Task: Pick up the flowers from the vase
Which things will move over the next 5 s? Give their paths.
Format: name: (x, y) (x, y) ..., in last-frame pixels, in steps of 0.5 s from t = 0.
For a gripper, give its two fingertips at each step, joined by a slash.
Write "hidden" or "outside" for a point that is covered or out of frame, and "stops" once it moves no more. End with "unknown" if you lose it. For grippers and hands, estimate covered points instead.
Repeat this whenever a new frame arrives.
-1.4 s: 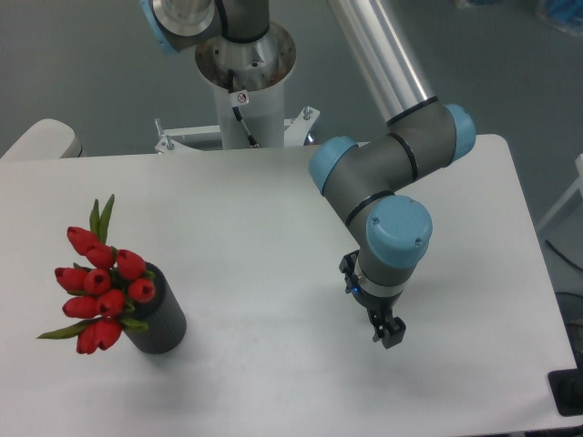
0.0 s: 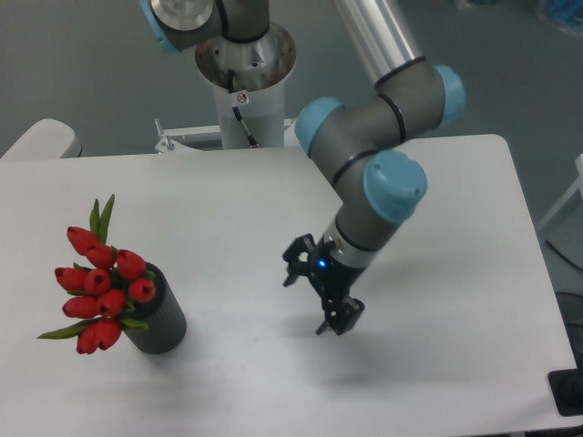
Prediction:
red tulip bouquet: (108, 290) (108, 290) (108, 290) (107, 289) (106, 289) (102, 289) (102, 281) (120, 268) (147, 256) (204, 249) (257, 257)
gripper: (318, 329)/(288, 285) (249, 309)/(216, 264) (187, 307)/(155, 258) (151, 305)/(121, 253) (130, 307)/(104, 256) (120, 293)/(113, 280) (120, 291)/(113, 278) (121, 274)/(113, 260) (143, 266)/(133, 251) (189, 261)/(177, 245) (245, 269)/(232, 255)

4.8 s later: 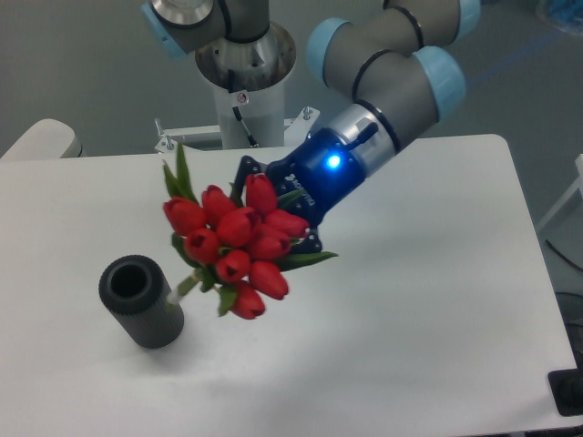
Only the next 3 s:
red tulip bouquet: (236, 245) (282, 273) (310, 302) (305, 313) (305, 316) (322, 319) (329, 324)
gripper: (220, 262)/(208, 247) (279, 289)/(265, 277) (319, 308)/(306, 299) (321, 306)/(309, 298) (319, 305)/(310, 297) (338, 311)/(331, 302) (345, 322)/(337, 313)

